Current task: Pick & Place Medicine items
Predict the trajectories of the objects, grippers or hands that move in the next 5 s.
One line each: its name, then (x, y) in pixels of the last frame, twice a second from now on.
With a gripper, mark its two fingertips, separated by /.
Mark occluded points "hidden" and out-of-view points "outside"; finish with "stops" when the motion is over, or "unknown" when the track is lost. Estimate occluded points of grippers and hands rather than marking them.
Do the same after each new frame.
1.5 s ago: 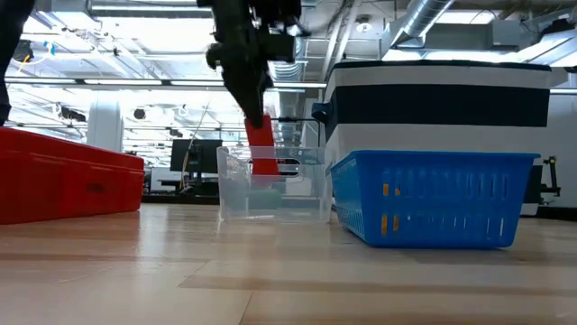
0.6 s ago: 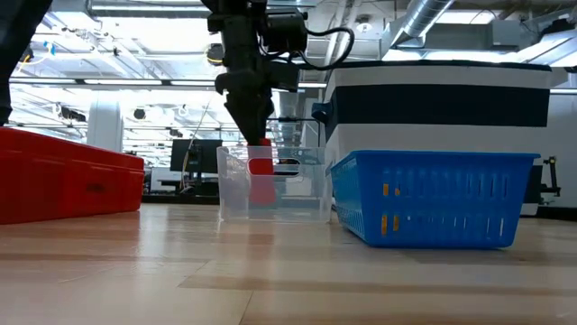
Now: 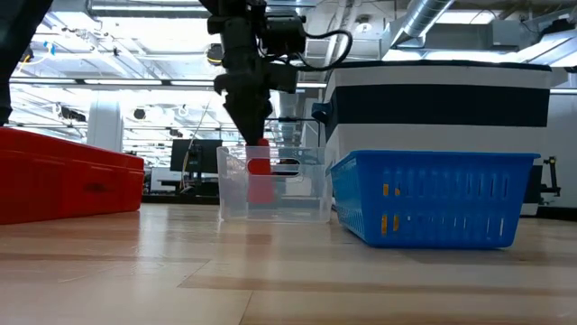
red bandage roll: (259, 171) (259, 171) (260, 171) (261, 171) (270, 182) (293, 199) (300, 200) stops
robot's left gripper: (258, 151)/(253, 150) (261, 151)/(257, 150) (262, 150)/(258, 150) (261, 149)/(257, 148) (259, 139)/(255, 138) (249, 135)/(245, 134) (244, 138)/(243, 137) (238, 184)/(240, 186) (242, 193)/(243, 194) (240, 167)/(240, 167) (245, 174)/(247, 173)

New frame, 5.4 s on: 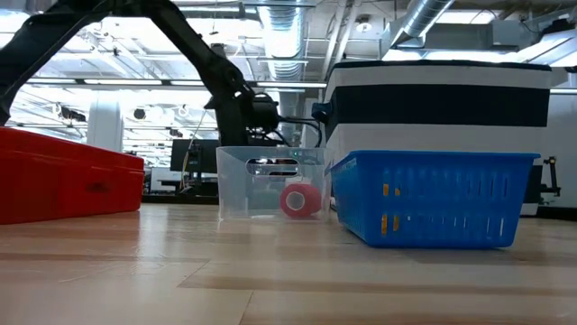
green bandage roll: (268, 199) (268, 190) (272, 108) (274, 130) (267, 184) (264, 199) stops
robot's left gripper: (242, 202)/(246, 203) (246, 194)/(246, 194) (250, 115)/(251, 113) (269, 138)/(271, 136) (257, 167)/(272, 153) outside outside outside outside outside outside

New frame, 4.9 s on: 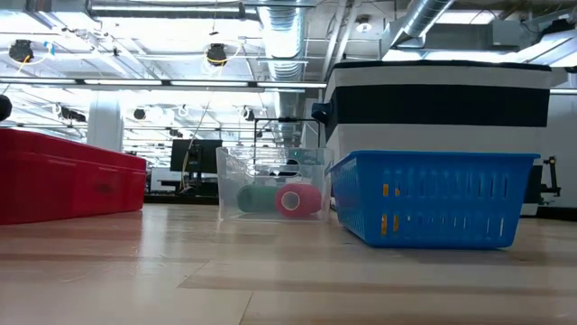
purple bandage roll: hidden hidden hidden (257, 59) (275, 120) (286, 160) (287, 167) (288, 174) stops
robot's left gripper: outside outside (61, 33)/(20, 27) (267, 44)/(270, 37) (283, 120)/(293, 111) (283, 151)/(296, 142) (287, 107)/(302, 88) (264, 20)/(268, 1) (258, 24)/(261, 8) stops
robot's right gripper: outside outside outside outside outside outside outside outside (406, 53)/(410, 67) (370, 129)/(394, 139) (364, 167)/(394, 174)

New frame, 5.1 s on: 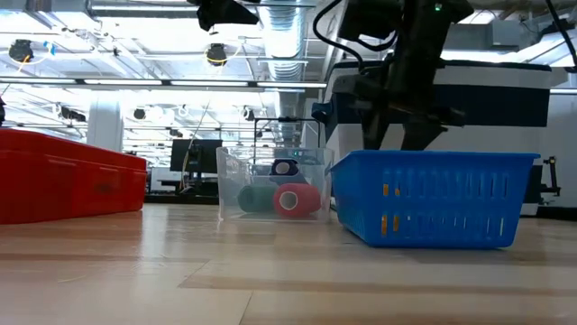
orange pill bottle: hidden hidden hidden hidden hidden hidden (399, 142) (408, 143) (413, 182) (415, 198) (415, 198)
robot's left gripper: (258, 21)/(260, 3) (259, 18)/outside (259, 17)/outside (259, 16)/outside (259, 8)/outside (259, 6)/outside (259, 6)/outside (258, 6)/outside (258, 4)/outside stops
robot's right gripper: (365, 167)/(396, 173) (373, 168)/(403, 171) (369, 180)/(397, 182) (371, 180)/(395, 182) (376, 181)/(397, 183) (392, 172)/(412, 173) (374, 103)/(392, 110) (387, 88)/(408, 98) (432, 86)/(453, 95) outside outside

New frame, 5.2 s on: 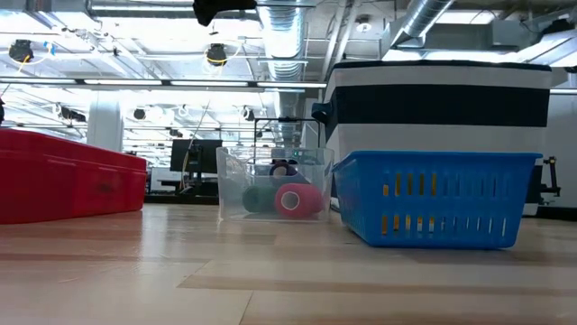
orange pill bottle with white cap: hidden hidden hidden hidden hidden hidden hidden (395, 104) (434, 178) (441, 190) (441, 190)
robot's left gripper: (256, 6)/outside outside outside outside outside outside outside outside outside outside outside
robot's right gripper: outside outside outside outside outside outside (488, 121)/(483, 114) (363, 117)/(375, 120) (358, 115)/(375, 121) (408, 95)/(425, 108) (456, 67)/(472, 90)

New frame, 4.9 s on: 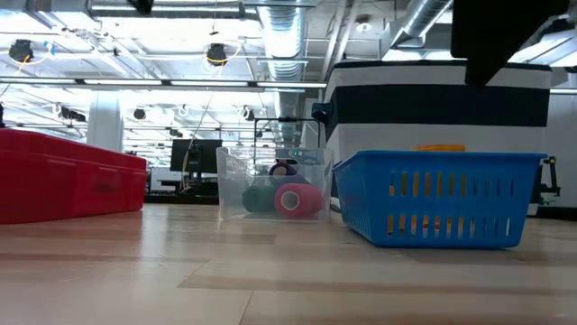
robot's left gripper: outside (140, 8)/(139, 8) (134, 55)/(134, 55) (143, 84)/(143, 84) (145, 110)/(144, 110) (144, 119)/(144, 119) stops
robot's right gripper: (447, 68)/(463, 91) (490, 57)/(501, 79) (479, 66)/(492, 81) (483, 70)/(490, 78) (433, 39)/(441, 39) (445, 34)/(450, 33) (400, 7)/(398, 16) (399, 32)/(393, 40) (433, 71)/(427, 77) (450, 94)/(444, 100) (456, 76)/(450, 83)

